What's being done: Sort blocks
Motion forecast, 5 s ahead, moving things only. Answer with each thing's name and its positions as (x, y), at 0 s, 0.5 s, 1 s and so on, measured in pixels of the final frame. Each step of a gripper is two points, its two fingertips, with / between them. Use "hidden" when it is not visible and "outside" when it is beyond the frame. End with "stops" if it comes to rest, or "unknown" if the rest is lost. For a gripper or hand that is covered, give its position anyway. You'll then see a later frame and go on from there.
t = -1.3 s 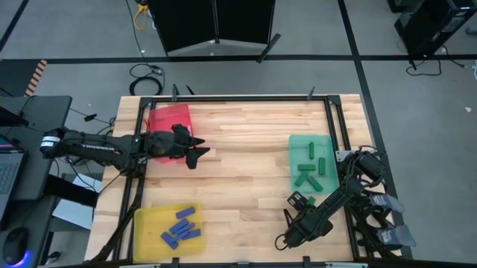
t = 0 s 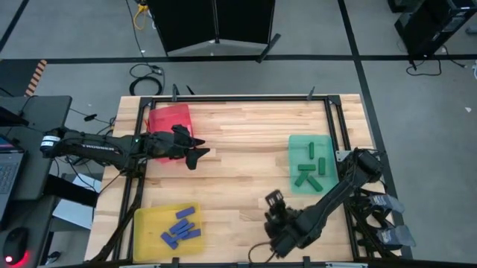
green block: hidden (291, 168) (296, 150) (296, 150) (296, 150) (296, 150) (296, 150) (296, 150) (296, 150) hidden hidden
robot's left gripper: (205, 142)/(210, 150) (206, 147)/(210, 155) (207, 146)/(210, 156) (200, 154)/(200, 154) (193, 159)/(193, 159) (192, 160)/(192, 160) (191, 153)/(191, 153) (189, 140)/(190, 140) stops
robot's right gripper: (276, 214)/(273, 209) (303, 173)/(302, 167) (303, 169)/(309, 158) (287, 176)/(287, 175) (301, 170)/(301, 170) (302, 170)/(302, 170) (299, 166)/(299, 166) (297, 162)/(297, 160) (297, 159)/(297, 157) (304, 136)/(304, 134) (303, 136)/(304, 134)

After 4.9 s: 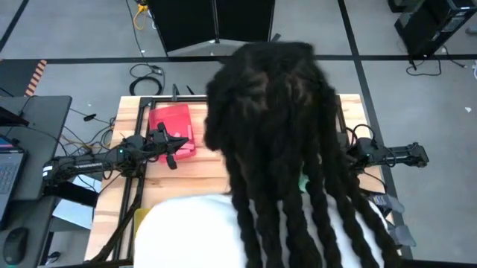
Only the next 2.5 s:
robot's right gripper: (303, 136)/(304, 134) (300, 142)/(301, 140) (298, 151)/(298, 149) stops

